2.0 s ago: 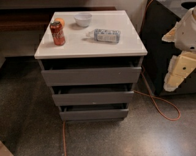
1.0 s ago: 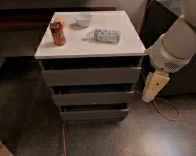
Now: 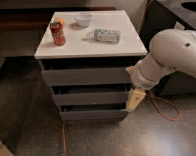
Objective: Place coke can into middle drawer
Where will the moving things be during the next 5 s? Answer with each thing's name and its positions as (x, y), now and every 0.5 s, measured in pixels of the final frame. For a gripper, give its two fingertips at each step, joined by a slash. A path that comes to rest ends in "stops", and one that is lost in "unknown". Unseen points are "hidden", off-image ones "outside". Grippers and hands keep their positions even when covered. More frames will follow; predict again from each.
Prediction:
robot gripper: (127, 69)/(129, 110) (122, 76)/(124, 114) (118, 80)/(119, 117) (113, 85)/(114, 120) (109, 90)/(109, 124) (105, 97)/(106, 129) (103, 99)/(105, 129) (105, 97)/(107, 124) (106, 95)/(107, 121) (106, 92)/(107, 119) (106, 90)/(106, 116)

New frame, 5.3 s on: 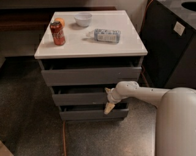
gray drawer: (93, 95) (93, 95) (93, 95) (93, 97) (93, 97) (93, 97) (93, 98) (93, 98) (93, 100) stops
robot gripper: (105, 89)/(106, 114) (105, 90)/(104, 110) (104, 90)/(103, 105) (104, 92)/(103, 101) (104, 93)/(103, 101) (104, 93)/(103, 101) (104, 94)/(103, 101) (104, 95)/(103, 103) (102, 98)/(102, 106) (102, 99)/(102, 108) (102, 100)/(101, 108)

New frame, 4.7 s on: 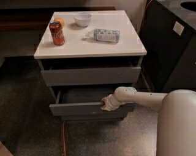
robot gripper: (102, 100)/(101, 108) (102, 100)/(101, 108) (102, 100)/(101, 108) (101, 99)/(101, 110) (101, 97)/(101, 116) (104, 86)/(103, 113) (104, 84)/(102, 107) (103, 89)/(103, 97) (103, 92)/(102, 95) (103, 94)/(102, 96) (102, 96)/(102, 98)

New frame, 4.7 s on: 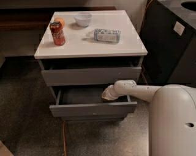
gray drawer: (93, 101) (93, 102) (93, 102) (93, 103) (93, 105) (94, 107) (94, 108) (94, 110) (94, 112) stops
robot gripper: (103, 94)/(102, 97) (102, 97)/(102, 99) (102, 99)/(102, 101) (102, 102)/(101, 104) (101, 105)/(100, 107) (99, 108)/(99, 111) (98, 112)/(98, 114) (97, 116)/(97, 118) (96, 118)/(96, 120) (95, 117)/(95, 119) (94, 110)/(94, 113)

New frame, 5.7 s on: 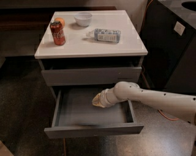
robot gripper: (93, 101)/(93, 104) (89, 92)/(89, 103) (90, 85)/(90, 108) (92, 77)/(91, 109) (92, 67)/(90, 101) (89, 54)/(87, 88) (85, 34)/(80, 66) (84, 34)/(79, 66) (84, 32)/(76, 61) (84, 28)/(72, 53) (81, 25)/(69, 48)

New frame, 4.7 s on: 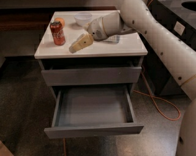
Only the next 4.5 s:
red coke can: (58, 33) (58, 33) (58, 33) (58, 33) (58, 33) (57, 33) (57, 34) (58, 30) (58, 29) (58, 32)
robot gripper: (84, 27)/(71, 51) (80, 24)/(68, 47) (77, 21)/(65, 44) (72, 19)/(61, 41) (66, 18)/(55, 39) (59, 20)/(49, 37) (53, 24)/(48, 34) (53, 22)/(49, 29) (52, 21)/(49, 28) (52, 23)/(48, 31)

